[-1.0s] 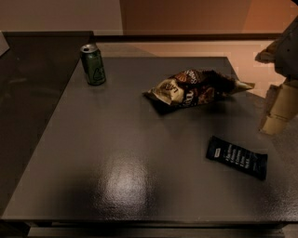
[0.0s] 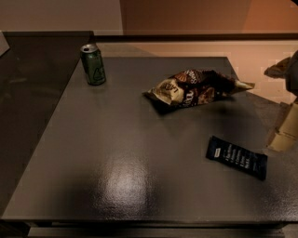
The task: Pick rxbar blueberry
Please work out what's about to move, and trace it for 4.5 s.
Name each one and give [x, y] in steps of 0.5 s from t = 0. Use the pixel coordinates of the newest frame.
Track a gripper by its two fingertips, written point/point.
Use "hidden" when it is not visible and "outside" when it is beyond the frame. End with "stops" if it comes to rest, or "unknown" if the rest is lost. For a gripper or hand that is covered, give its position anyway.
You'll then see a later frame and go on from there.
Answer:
dark blue snack bar: [237, 158] [237, 158] [237, 158] [237, 158] [237, 158] [237, 158] [237, 159] [237, 156] [236, 146] [235, 134]
robot gripper: [269, 152]/[265, 73] [265, 170]/[263, 90] [262, 188]/[262, 108] [255, 189]/[255, 117] [247, 190]/[248, 126] [240, 186]/[241, 135] [234, 171]/[236, 145] [234, 165]/[234, 142] [232, 156]/[232, 132] [231, 143]/[231, 119]

